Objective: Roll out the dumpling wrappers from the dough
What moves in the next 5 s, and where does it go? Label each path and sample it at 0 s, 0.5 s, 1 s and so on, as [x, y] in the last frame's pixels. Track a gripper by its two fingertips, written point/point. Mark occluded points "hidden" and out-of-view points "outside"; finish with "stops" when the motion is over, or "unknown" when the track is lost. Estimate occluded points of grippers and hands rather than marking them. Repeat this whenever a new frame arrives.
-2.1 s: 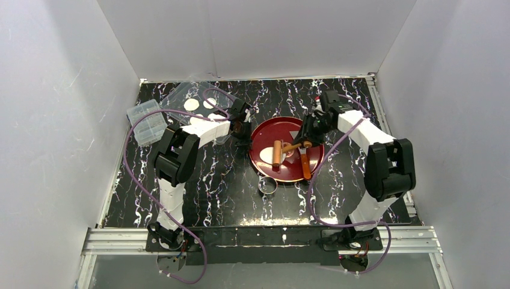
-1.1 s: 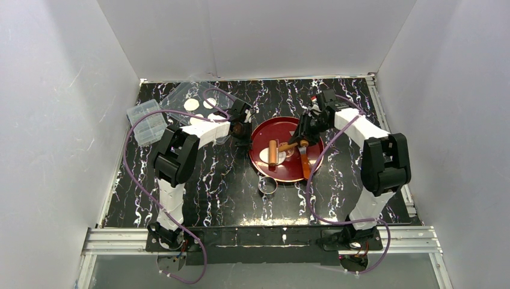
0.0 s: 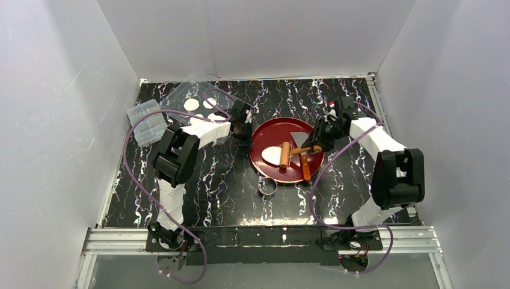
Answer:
wooden dough roller: [295, 153] [305, 154] [298, 148] [285, 146] [279, 151] [282, 151] [289, 152] [272, 152] [288, 152] [280, 151] [291, 152]
orange-handled metal scraper: [304, 155] [309, 155] [318, 154] [322, 154] stops
right gripper: [304, 145]/[309, 152] [312, 145]/[318, 151] [304, 139]/[310, 144] [290, 137]/[296, 143] [284, 141]/[291, 147] [287, 141]/[293, 147] [295, 141]/[300, 148] [277, 141]/[283, 148] [295, 142]/[300, 148] [287, 142]/[292, 148] [298, 144]/[303, 150]

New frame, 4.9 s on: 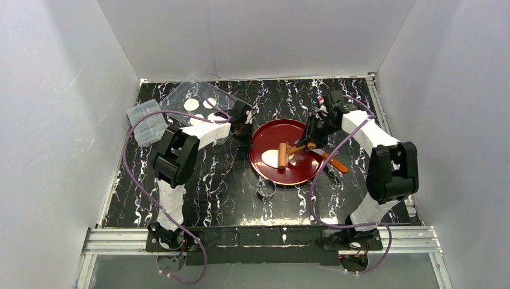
wooden dough roller: [292, 152] [282, 152] [291, 152] [273, 152] [282, 152] [278, 152] [285, 153] [272, 153] [283, 153] [294, 152] [295, 155]
right gripper: [299, 144]/[304, 150] [288, 142]/[294, 149] [298, 143]/[303, 149] [279, 143]/[285, 149] [288, 142]/[294, 148] [284, 143]/[290, 149] [291, 143]/[297, 149] [277, 144]/[284, 149] [288, 144]/[294, 150] [299, 144]/[305, 150] [300, 146]/[305, 152]

